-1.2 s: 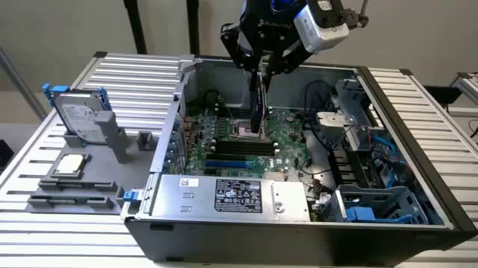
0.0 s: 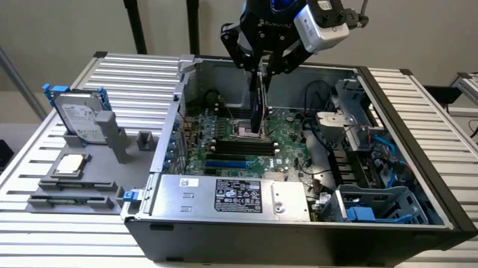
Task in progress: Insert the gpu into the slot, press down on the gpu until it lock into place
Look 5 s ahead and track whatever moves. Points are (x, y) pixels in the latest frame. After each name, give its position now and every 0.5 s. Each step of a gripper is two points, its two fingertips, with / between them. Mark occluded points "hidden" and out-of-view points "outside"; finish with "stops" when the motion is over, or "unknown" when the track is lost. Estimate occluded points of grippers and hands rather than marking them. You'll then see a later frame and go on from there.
graphics card: (257, 98) (257, 98) (257, 99) (256, 99) (256, 100) (256, 100) (256, 102) (255, 103) (254, 104) stops
black two-finger gripper: (255, 90)/(264, 90) (255, 90)/(263, 90) (255, 91)/(263, 90) (255, 91)/(263, 90) (255, 92)/(263, 90) (254, 92)/(262, 91) (253, 94)/(261, 91) (253, 95)/(260, 92) (252, 97)/(259, 94) stops

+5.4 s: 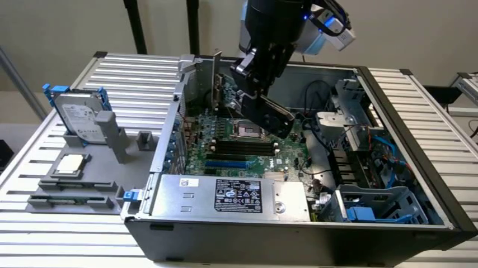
graphics card: (252, 108) (252, 109) (251, 111) (250, 113) (249, 114) (248, 116) (246, 118) (245, 120) (243, 123) (240, 127) (237, 131)
black two-finger gripper: (251, 101)/(256, 98) (251, 103)/(256, 99) (251, 105)/(255, 101) (252, 107)/(255, 103) (252, 109)/(254, 105) (252, 112)/(254, 108) (252, 115)/(253, 110) (252, 117)/(253, 113) (251, 120)/(252, 115) (247, 124)/(248, 120) (243, 128)/(244, 124)

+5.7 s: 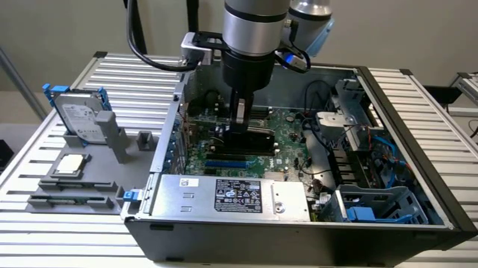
graphics card: (232, 137) (230, 140) (228, 143) (228, 146) (227, 148) stops
black two-finger gripper: (238, 134)/(239, 130) (236, 138)/(237, 133) (235, 141)/(236, 137) (234, 145)/(234, 140) (233, 147)/(234, 143) stops

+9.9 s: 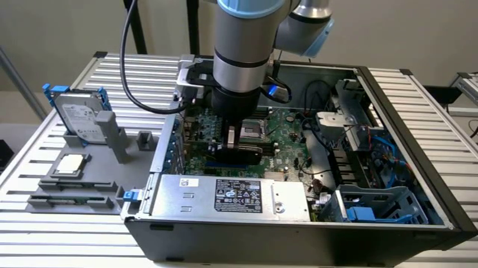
black two-finger gripper: (231, 153)/(232, 149) (231, 153)/(232, 149) (231, 154)/(232, 149) (231, 154)/(232, 150) (231, 155)/(232, 150) (231, 155)/(232, 151) (231, 155)/(232, 151) (231, 156)/(232, 151) (231, 156)/(232, 152) (231, 156)/(232, 147) (230, 154)/(232, 136)

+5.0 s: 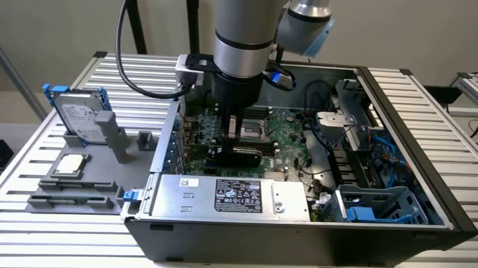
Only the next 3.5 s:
black two-finger gripper: (230, 154)/(232, 136) (230, 147)/(231, 137) (229, 144)/(230, 138) (228, 146)/(228, 141) (226, 148)/(227, 144) (226, 149)/(226, 145) (226, 147)/(226, 144) (226, 143)/(226, 139)

